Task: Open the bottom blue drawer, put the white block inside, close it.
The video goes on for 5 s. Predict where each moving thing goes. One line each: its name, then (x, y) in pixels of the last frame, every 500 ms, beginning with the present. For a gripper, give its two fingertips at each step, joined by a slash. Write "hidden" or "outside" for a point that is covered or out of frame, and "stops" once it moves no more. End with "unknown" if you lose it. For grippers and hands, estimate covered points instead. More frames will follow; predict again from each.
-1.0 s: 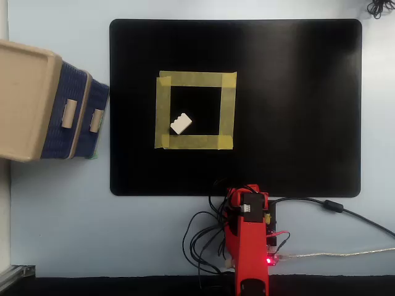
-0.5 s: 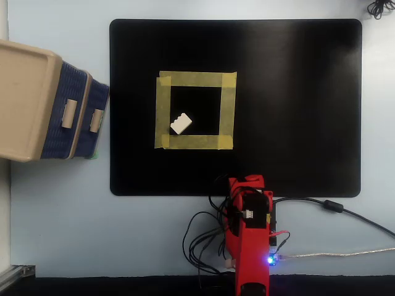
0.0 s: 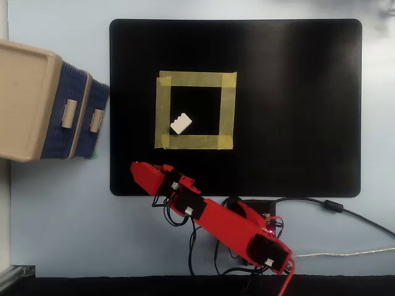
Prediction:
white block: (181, 123) (181, 123) (181, 123) (181, 123) (181, 123) (181, 123) (181, 123) hidden hidden (182, 119) (114, 122)
blue drawer with beige handle: (90, 119) (90, 119) (90, 119) (90, 119) (98, 121) (111, 125) stops
red robot gripper: (133, 163)/(137, 163) (115, 141)/(118, 139) (102, 123)/(106, 124) (93, 115)/(98, 119) (108, 118)/(113, 123) (141, 128)/(145, 131) (157, 136)/(161, 137) (174, 128)/(190, 118) (177, 128)/(188, 120) (175, 119)/(187, 115) (102, 124)/(121, 120)

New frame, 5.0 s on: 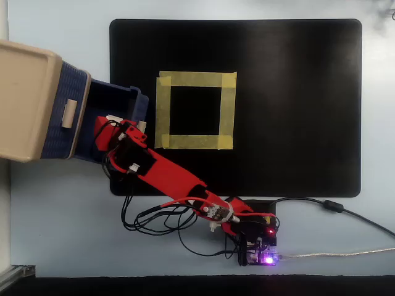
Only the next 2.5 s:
white block: (114, 122) (111, 128) (110, 130) hidden hidden hidden
blue drawer with beige handle: (111, 125) (111, 125) (111, 125) (106, 123) (98, 121) (90, 119)
red robot gripper: (102, 124)/(121, 120) (113, 129)/(137, 130) (135, 136)/(153, 130) (158, 142)/(170, 131) (178, 145)/(187, 139) (197, 149)/(204, 146)

